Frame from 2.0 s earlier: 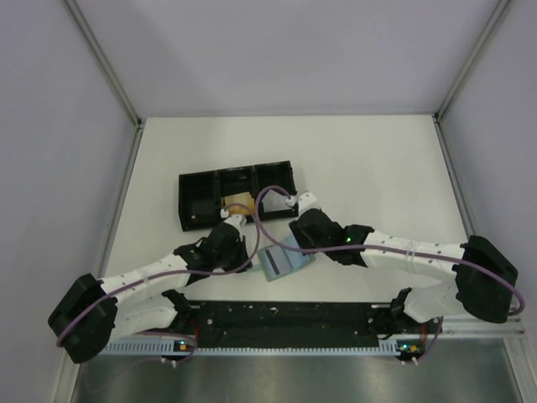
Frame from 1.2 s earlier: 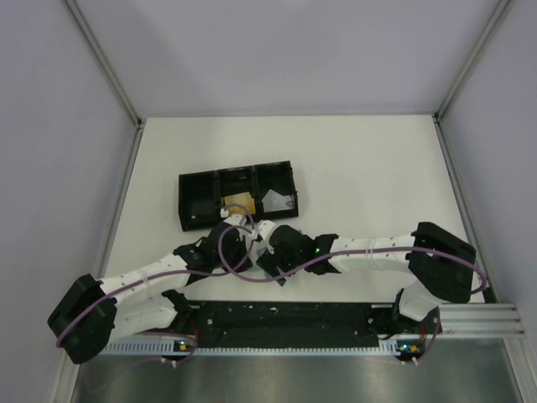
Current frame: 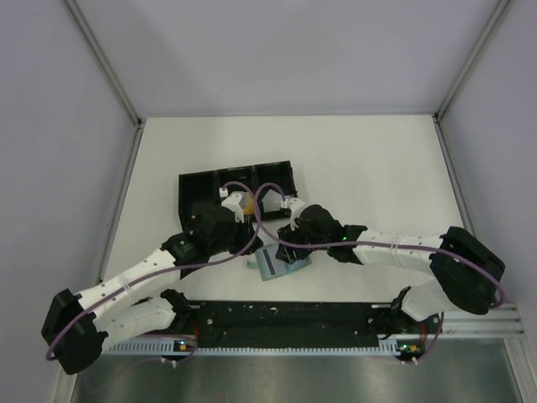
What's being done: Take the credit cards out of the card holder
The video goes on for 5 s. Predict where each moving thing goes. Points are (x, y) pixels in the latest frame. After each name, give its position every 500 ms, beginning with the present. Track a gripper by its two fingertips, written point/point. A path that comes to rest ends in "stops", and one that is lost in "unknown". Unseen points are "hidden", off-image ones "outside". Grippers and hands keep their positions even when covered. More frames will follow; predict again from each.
robot's left gripper: (257, 243)/(262, 243) (269, 254)/(269, 254) (266, 259)/(266, 259) (268, 259)/(268, 259) (268, 258)/(268, 258) (265, 259)/(265, 259) (268, 261)/(268, 261) (266, 262)/(266, 262) (266, 262)/(266, 262) (272, 256)/(273, 256) (275, 261)/(275, 261)
robot's right gripper: (277, 255)/(287, 248) (278, 254)/(285, 252) (278, 258)/(283, 256) (283, 258)/(283, 258) (287, 256)/(287, 256) (286, 257)/(286, 257) (285, 257)/(287, 257) (282, 257)/(285, 257) (285, 257)/(285, 257) stops

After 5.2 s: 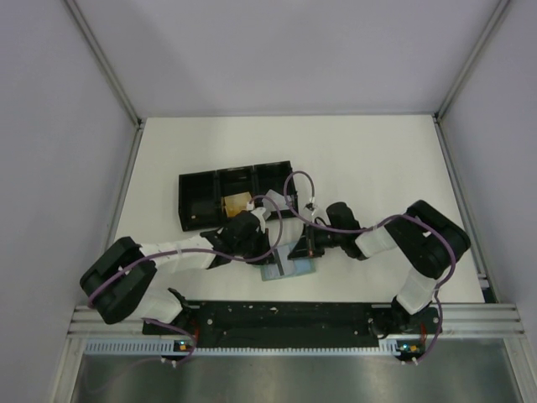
silver card with black stripe: (284, 260) (293, 257) (300, 251) (300, 243) (300, 237) (299, 235) (299, 234) (290, 225) (279, 218) (288, 236) (289, 240)
robot's left gripper: (275, 261)/(275, 261) (272, 260)/(272, 260) (262, 260)/(263, 260) (259, 239)/(273, 245) (278, 244)/(293, 268) (288, 242)/(297, 262) (295, 236)/(299, 243) (291, 235)/(291, 235) (268, 221)/(268, 221) (286, 240)/(286, 240) (287, 248)/(287, 248)
robot's right gripper: (288, 257)/(288, 257) (296, 253)/(296, 253) (305, 248)/(305, 248) (304, 239)/(304, 239) (304, 233)/(304, 233) (303, 233)/(303, 233) (302, 232)/(302, 232) (304, 227)/(306, 227) (308, 226)/(316, 216) (300, 236)/(303, 218) (293, 246)/(293, 246)

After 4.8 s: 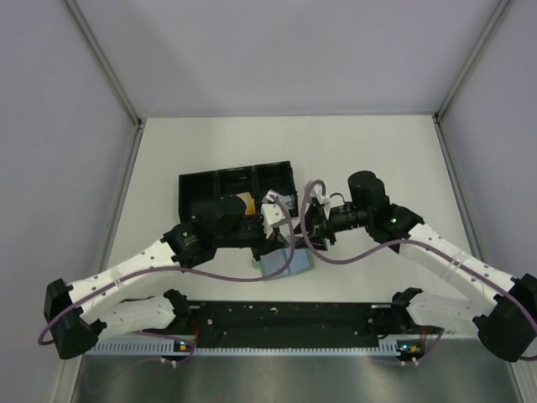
silver card with black stripe: (289, 238) (288, 240) (287, 218) (287, 208) (286, 207) (284, 210) (289, 234) (287, 240) (282, 218) (280, 180) (275, 197)
robot's left gripper: (288, 244)/(288, 244) (274, 227)/(283, 243) (262, 211)/(275, 229) (276, 212)/(282, 224) (281, 218)/(281, 218) (274, 214)/(274, 214) (276, 239)/(276, 239) (275, 247)/(275, 247) (221, 197)/(249, 215) (175, 199)/(209, 202) (168, 199)/(202, 201)
robot's right gripper: (293, 245)/(292, 234) (291, 241)/(291, 241) (289, 216)/(289, 216) (290, 207)/(290, 207) (291, 207)/(291, 207) (303, 216)/(308, 197) (299, 239)/(301, 216) (295, 242)/(295, 241) (293, 207)/(293, 207) (283, 175)/(283, 175) (276, 195)/(276, 195)

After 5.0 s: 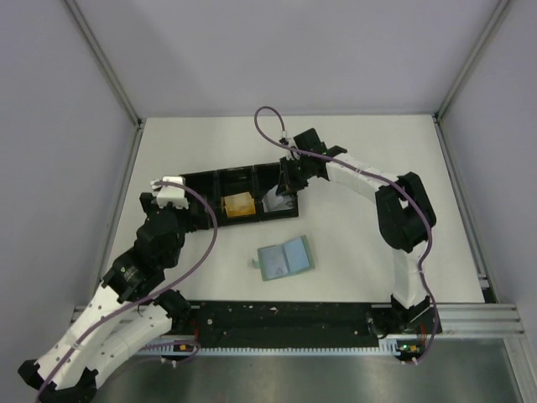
robot's left gripper: (168, 199)/(202, 201) (175, 199)/(208, 202) (216, 223)/(242, 229) (236, 255)/(256, 257) (252, 261)/(252, 261) (251, 263)/(251, 263) (248, 263)/(248, 263) (246, 264)/(246, 264) stops
robot's right gripper: (276, 195)/(276, 195) (274, 192)/(282, 191) (277, 197)/(292, 189) (268, 264)/(286, 247) (265, 268)/(282, 250) (272, 270)/(286, 256) (282, 259)/(285, 256) (310, 235)/(320, 230) (271, 261)/(282, 248) (268, 270)/(277, 254) (275, 258)/(284, 247)

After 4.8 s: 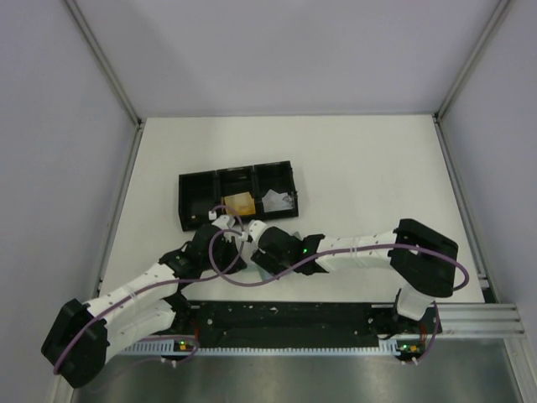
robot's left gripper: (245, 265)/(245, 265) (244, 266)/(244, 266) (244, 265)/(244, 265) (244, 266)/(244, 266) (244, 266)/(244, 266) (244, 266)/(244, 266) (243, 267)/(243, 267) (247, 245)/(253, 245) (266, 251)/(267, 251) (266, 255)/(266, 255) (262, 261)/(262, 261)
robot's right gripper: (270, 266)/(280, 251) (279, 254)/(287, 244) (264, 270)/(271, 254) (267, 278)/(271, 262) (269, 271)/(271, 266) (277, 257)/(277, 257) (293, 247)/(296, 244) (291, 247)/(294, 244) (291, 247)/(294, 243) (280, 247)/(283, 244) (276, 257)/(280, 255)

